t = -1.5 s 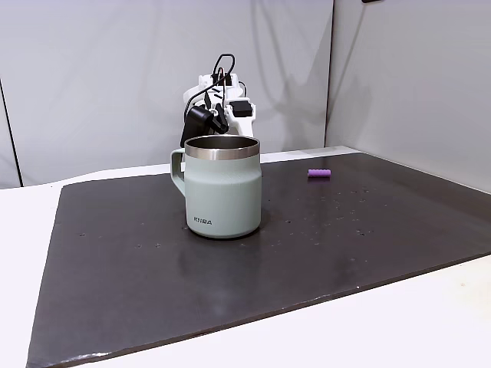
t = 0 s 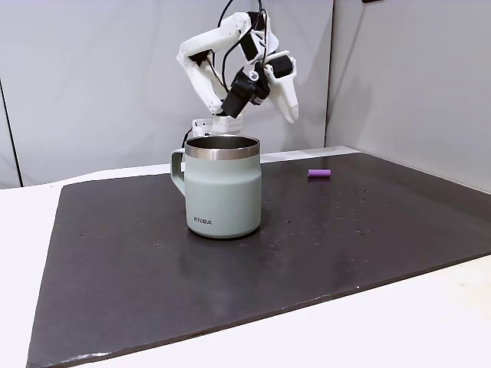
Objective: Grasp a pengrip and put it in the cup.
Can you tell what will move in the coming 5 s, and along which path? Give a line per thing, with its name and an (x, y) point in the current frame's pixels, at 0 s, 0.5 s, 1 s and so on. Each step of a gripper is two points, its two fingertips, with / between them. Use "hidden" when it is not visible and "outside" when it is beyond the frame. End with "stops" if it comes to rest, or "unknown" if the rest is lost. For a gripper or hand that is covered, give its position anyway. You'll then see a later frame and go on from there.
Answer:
purple pen grip: (319, 173) (319, 173) (319, 173) (319, 173) (319, 173) (314, 163) (304, 138) (283, 115) (245, 96) (235, 92) hidden
white robot gripper: (296, 120)/(292, 123) (323, 134)/(315, 133) (322, 158)/(313, 153) (323, 176)/(314, 168) (322, 180)/(314, 173) (320, 167)/(315, 164) (310, 140)/(305, 138) (289, 117)/(285, 116) (251, 97)/(247, 101) (240, 93)/(235, 98) (247, 76)/(238, 102)

